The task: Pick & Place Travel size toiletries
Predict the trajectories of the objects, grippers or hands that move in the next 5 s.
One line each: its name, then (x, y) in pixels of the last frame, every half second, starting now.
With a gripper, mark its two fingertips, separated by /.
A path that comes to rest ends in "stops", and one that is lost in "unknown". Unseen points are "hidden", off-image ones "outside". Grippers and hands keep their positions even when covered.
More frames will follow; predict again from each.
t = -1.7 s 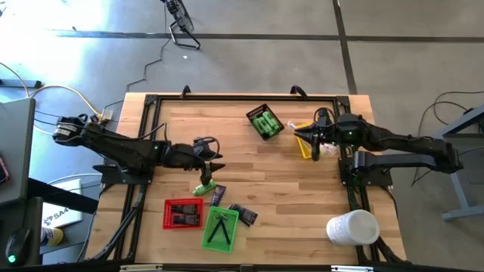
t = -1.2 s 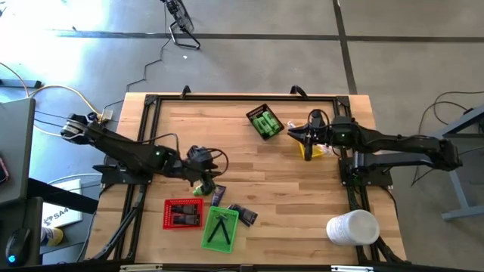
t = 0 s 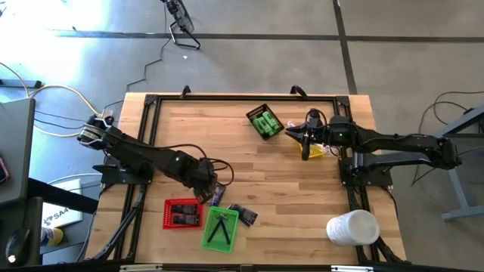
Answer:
small green bottle: hidden (204, 187) (204, 187) (204, 187) (204, 187) (203, 187) (203, 186) (203, 186) (203, 184) (209, 159) (217, 139)
robot's left gripper: (200, 180)/(204, 187) (199, 175)/(208, 189) (197, 180)/(205, 194) (201, 178)/(209, 191) (200, 180)/(207, 193) (199, 178)/(206, 190) (200, 180)/(205, 188) (201, 180)/(205, 187) (205, 180)/(207, 187) (211, 154)/(213, 163) (216, 132)/(219, 142)

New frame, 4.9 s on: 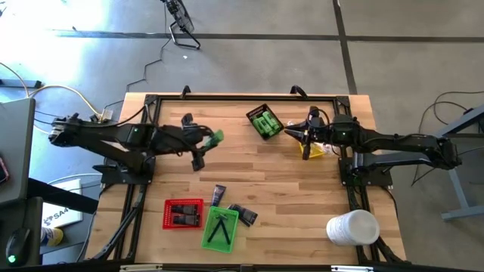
small green bottle: (214, 140) (219, 135) (219, 130) (219, 128) (219, 130) (219, 133) stops
robot's left gripper: (215, 135)/(217, 144) (226, 136)/(227, 146) (222, 127)/(222, 136) (221, 125)/(222, 133) (221, 127)/(222, 135) (222, 130)/(221, 139) stops
robot's right gripper: (285, 130)/(285, 128) (283, 132)/(283, 129) (269, 129)/(269, 127) (258, 132)/(258, 129) (234, 136)/(234, 133) (228, 138)/(229, 131) (227, 142)/(229, 127) (218, 140)/(221, 124) (213, 143)/(215, 127) stops

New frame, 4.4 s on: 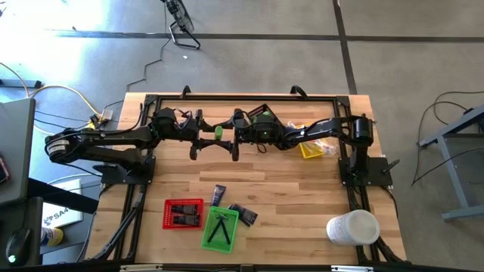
small green bottle: (219, 134) (219, 134) (219, 134) (219, 134) (219, 134) (219, 134) (219, 134) (235, 118) (249, 104) (253, 106) hidden
robot's right gripper: (213, 141)/(214, 128) (213, 141)/(214, 127) (213, 142)/(214, 128) (213, 141)/(214, 129) (213, 139)/(214, 131) (213, 139)/(214, 131) (214, 139)/(215, 130) (230, 121)/(233, 113) (244, 107)/(248, 101) (248, 108)/(251, 102) (249, 111)/(252, 103)

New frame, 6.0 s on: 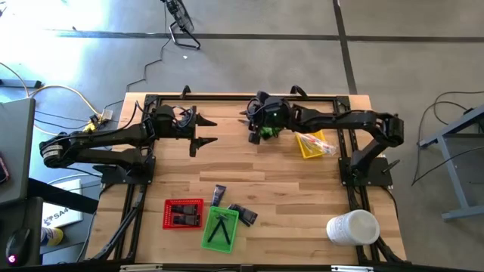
robot's left gripper: (217, 125)/(218, 138) (217, 125)/(218, 138) (217, 125)/(218, 138) (217, 125)/(218, 138) (217, 126)/(218, 139) (217, 126)/(218, 139) (217, 126)/(217, 139) (217, 131)/(220, 142) (222, 148)/(225, 156) (228, 164)/(231, 168) (220, 181)/(223, 183)
robot's right gripper: (240, 119)/(241, 114) (238, 124)/(238, 124) (251, 125)/(251, 125) (269, 130)/(269, 130) (287, 131)/(287, 131) (303, 132)/(303, 132) (307, 131)/(307, 131) (300, 137)/(300, 137) (299, 142)/(299, 142) (299, 146)/(299, 146) (299, 147)/(299, 147)

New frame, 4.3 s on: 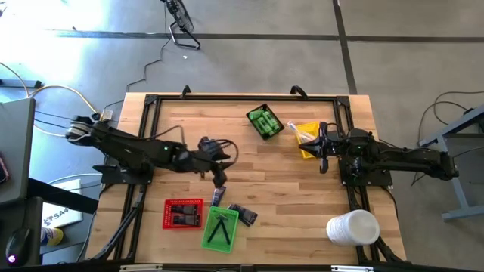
robot's left gripper: (231, 156)/(233, 161) (221, 177)/(224, 179) (217, 184)/(220, 187) (212, 182)/(224, 191) (213, 180)/(228, 188) (212, 186)/(227, 193) (213, 189)/(228, 196) (212, 190)/(226, 197) (212, 191)/(222, 196) stops

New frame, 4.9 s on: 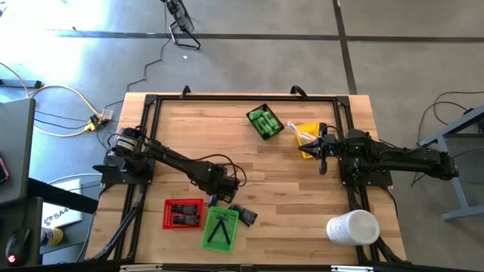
dark gray tube with blue cap: (216, 196) (218, 191) hidden hidden hidden hidden hidden hidden hidden (190, 215) (190, 215)
robot's left gripper: (213, 189)/(221, 194) (216, 183)/(224, 189) (215, 170)/(223, 177) (213, 176)/(218, 185) (200, 197)/(205, 208) (191, 204)/(196, 213) (186, 204)/(191, 214) (186, 204)/(191, 214) (185, 203)/(191, 214) (187, 201)/(191, 210) (201, 193)/(201, 197)

